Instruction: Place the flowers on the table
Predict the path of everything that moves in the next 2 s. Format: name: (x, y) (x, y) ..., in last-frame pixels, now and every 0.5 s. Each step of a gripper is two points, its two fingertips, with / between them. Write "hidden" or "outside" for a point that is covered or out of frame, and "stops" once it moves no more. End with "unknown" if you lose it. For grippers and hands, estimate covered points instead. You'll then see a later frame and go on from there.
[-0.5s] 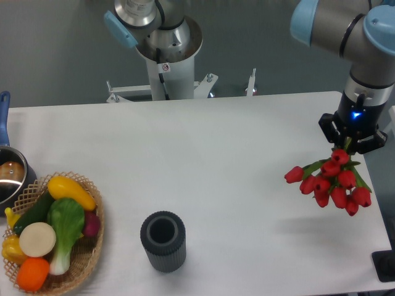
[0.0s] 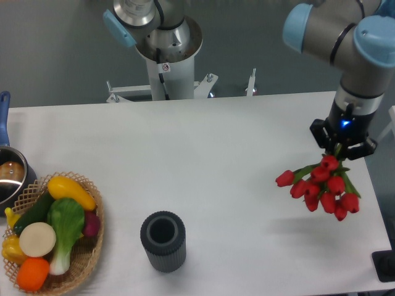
red tulip bouquet: (323, 184) (292, 197) (277, 204) (267, 210) (262, 213)
black robot gripper: (334, 148)/(343, 151) (303, 165)/(312, 168) (290, 173)/(299, 177) (279, 177)/(296, 186) (272, 176)/(307, 197)

